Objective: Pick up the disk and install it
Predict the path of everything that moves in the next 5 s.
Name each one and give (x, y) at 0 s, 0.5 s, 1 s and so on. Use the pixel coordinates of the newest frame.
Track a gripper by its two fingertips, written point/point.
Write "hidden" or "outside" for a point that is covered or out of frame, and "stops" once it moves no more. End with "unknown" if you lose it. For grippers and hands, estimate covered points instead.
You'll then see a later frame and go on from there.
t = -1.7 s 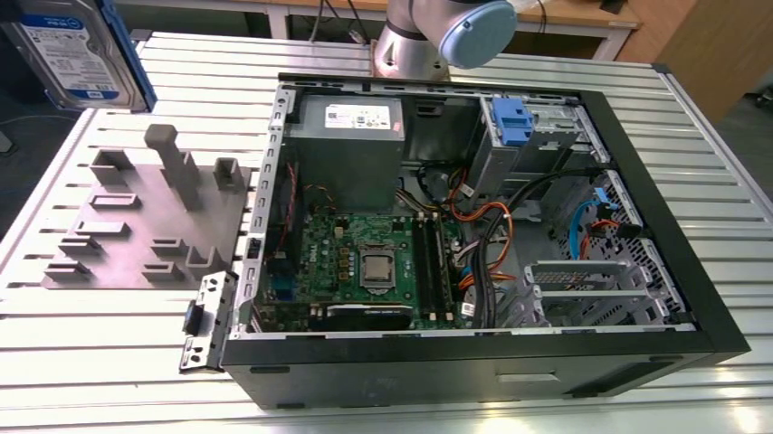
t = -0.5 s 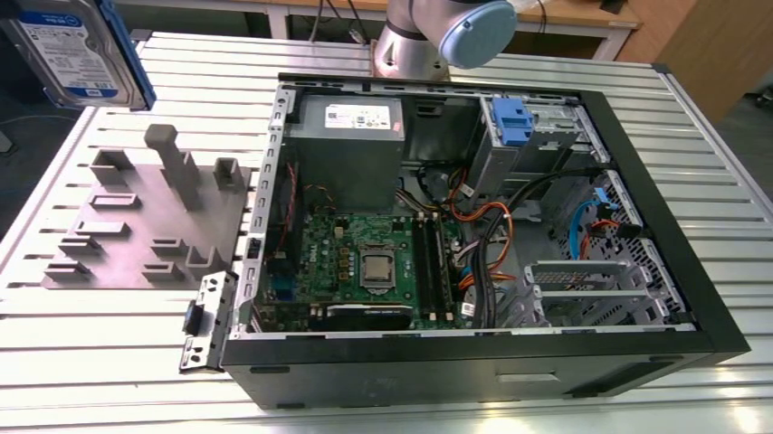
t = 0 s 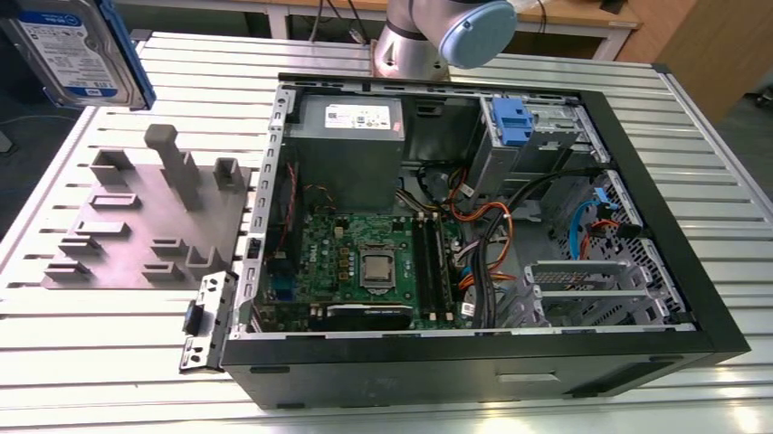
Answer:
hard disk in blue caddy: (69, 46) (67, 43) (66, 41) (65, 40) (65, 39) (64, 38) (63, 37) (62, 35) (61, 33) stops
gripper: (27, 4)/(13, 18) (25, 0)/(11, 14) outside/(10, 13) outside/(8, 10) outside/(7, 8) outside/(6, 7) outside/(6, 6) outside/(5, 5) outside/(3, 3) outside outside

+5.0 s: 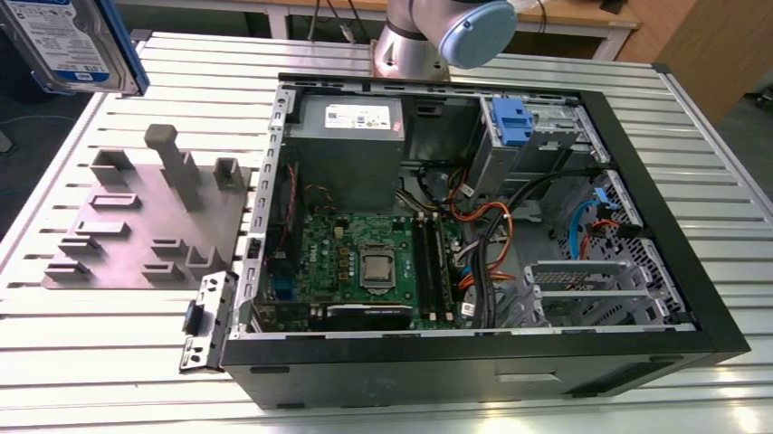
hard disk in blue caddy: (59, 29) (58, 27) (57, 26) (56, 24) (55, 22) (53, 20) (51, 17) (49, 14) (48, 11) stops

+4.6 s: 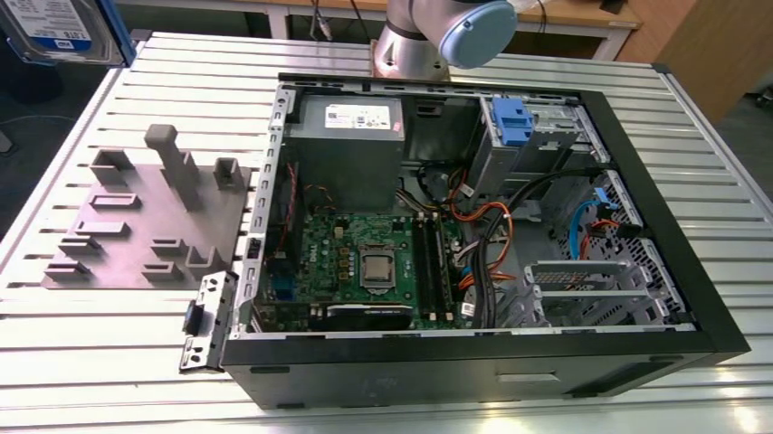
hard disk in blue caddy: (46, 7) (47, 7) (48, 7) (49, 7) (50, 7) (50, 7) (52, 7) (54, 7) (57, 7) (60, 8) (64, 8)

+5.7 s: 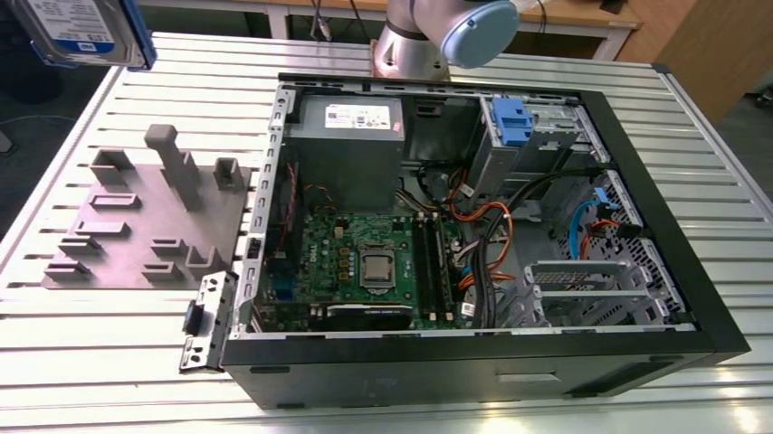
hard disk in blue caddy: (69, 8) (71, 8) (73, 8) (75, 8) (76, 8) (77, 8) (79, 8) stops

